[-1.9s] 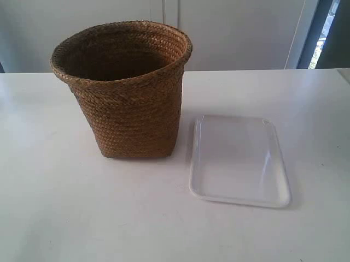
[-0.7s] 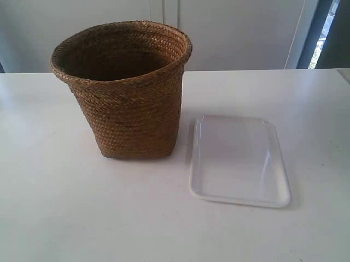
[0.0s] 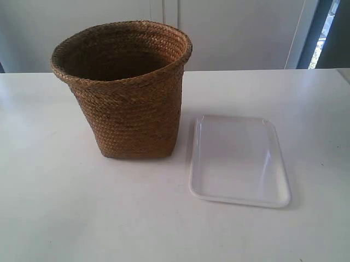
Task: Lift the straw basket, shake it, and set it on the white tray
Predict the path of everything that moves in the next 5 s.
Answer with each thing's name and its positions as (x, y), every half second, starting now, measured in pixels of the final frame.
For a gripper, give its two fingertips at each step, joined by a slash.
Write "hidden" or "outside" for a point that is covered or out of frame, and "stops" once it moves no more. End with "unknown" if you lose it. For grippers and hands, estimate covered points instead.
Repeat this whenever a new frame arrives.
robot's left gripper: outside outside outside outside outside outside outside outside outside outside outside/(6, 38)
robot's right gripper: outside outside outside (317, 52)/(317, 52) (274, 33)/(274, 33) (224, 24)/(233, 27) (191, 18)/(219, 36) (161, 27)/(192, 44) (167, 43)/(197, 60) (169, 52)/(196, 65) (174, 58)/(191, 65)

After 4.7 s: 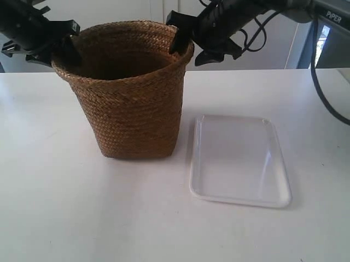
woven straw basket: (127, 87) (129, 87) (127, 75) (127, 67) (124, 73) (120, 80) (116, 87) (112, 99) (111, 116) (111, 123) (110, 120)
cluster of red cylinders: hidden hidden hidden hidden (146, 118) (144, 127) (141, 136) (137, 148) (136, 165) (134, 170) (133, 166)
robot's left gripper: outside outside/(8, 36) outside outside outside outside outside outside outside outside outside
robot's right gripper: (170, 52)/(195, 64) (177, 60)/(189, 65) (180, 38)/(194, 40) (189, 37)/(204, 38) (191, 54)/(208, 53) (200, 88)/(216, 86) (199, 73)/(216, 71) (194, 96)/(210, 92) (194, 104)/(210, 100) (189, 117)/(204, 113) (187, 120)/(202, 116)

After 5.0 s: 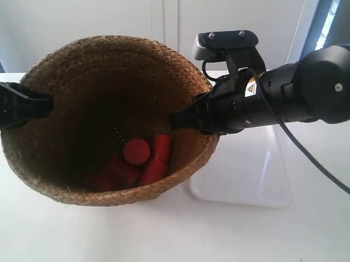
woven straw basket: (110, 120) (109, 97) (108, 116) (108, 120) (107, 123) (104, 112) (102, 71) (103, 99) (104, 122) (103, 111) (106, 98)
cluster of red cylinders: (133, 166) (126, 151) (129, 168) (129, 171) (127, 172) (128, 157) (133, 105) (126, 144) (121, 175) (122, 166) (124, 162)
robot's right gripper: (187, 120)/(202, 116) (186, 118)/(202, 113) (186, 121)/(201, 116) (185, 127)/(201, 122) (184, 126)/(199, 122) (181, 129)/(196, 125) (181, 117)/(197, 113) (180, 121)/(195, 117) (178, 126)/(193, 122) (176, 114)/(192, 110) (181, 109)/(197, 105)

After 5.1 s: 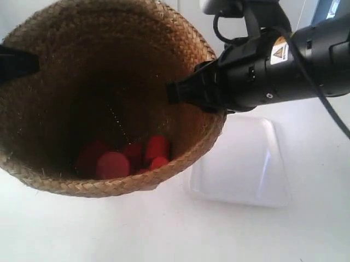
woven straw basket: (107, 96) (104, 116) (112, 123) (112, 123) (112, 122) (115, 115) (118, 105) (116, 106) (114, 108) (114, 105) (119, 110)
cluster of red cylinders: (125, 162) (129, 170) (137, 176) (135, 175) (134, 174) (134, 169) (135, 164) (133, 162) (131, 160) (131, 156) (137, 163)
robot's right gripper: (181, 99)/(198, 95) (178, 119)/(194, 115) (184, 125)/(200, 120) (188, 119)/(204, 114) (186, 119)/(202, 114) (184, 81)/(201, 76) (184, 110)/(199, 105) (180, 115)/(195, 110) (179, 115)/(194, 110) (183, 125)/(197, 119) (186, 129)/(201, 123)

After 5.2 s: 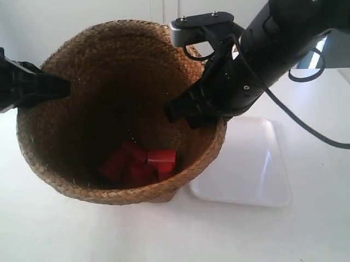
woven straw basket: (121, 112) (116, 123) (113, 122) (109, 83) (110, 76) (115, 111) (115, 96) (112, 103) (115, 85) (115, 102) (115, 118)
cluster of red cylinders: (139, 166) (133, 174) (130, 174) (129, 135) (130, 130) (133, 167) (143, 138) (135, 151) (147, 93) (144, 133) (143, 158)
robot's right gripper: (188, 126)/(202, 120) (188, 137)/(203, 131) (180, 133)/(195, 127) (179, 137)/(194, 131) (191, 110)/(207, 105) (186, 124)/(201, 120) (181, 72)/(198, 68) (180, 109)/(195, 105) (180, 34)/(198, 32) (178, 111)/(193, 107) (174, 13)/(192, 11)

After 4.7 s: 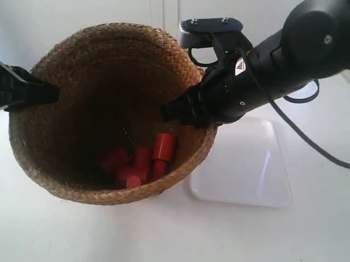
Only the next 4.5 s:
woven straw basket: (114, 114) (115, 122) (115, 97) (204, 65) (225, 76) (246, 86) (254, 86) (255, 98) (254, 102) (258, 102)
cluster of red cylinders: (141, 162) (145, 156) (144, 153) (210, 123) (227, 133) (244, 143) (251, 141) (250, 151) (247, 148) (248, 148)
robot's left gripper: outside outside outside outside (94, 20)/(104, 14) (113, 29)/(122, 24) (125, 27)/(135, 23) (130, 38)/(140, 34) (131, 43)/(140, 39) (127, 43)/(143, 36)
robot's right gripper: (179, 121)/(194, 116) (177, 124)/(191, 119) (175, 102)/(190, 98) (247, 59)/(261, 56) (285, 79)/(299, 75) (296, 85)/(310, 80) (307, 79)/(323, 74) (311, 98)/(326, 92) (310, 102)/(324, 96) (305, 102)/(334, 89)

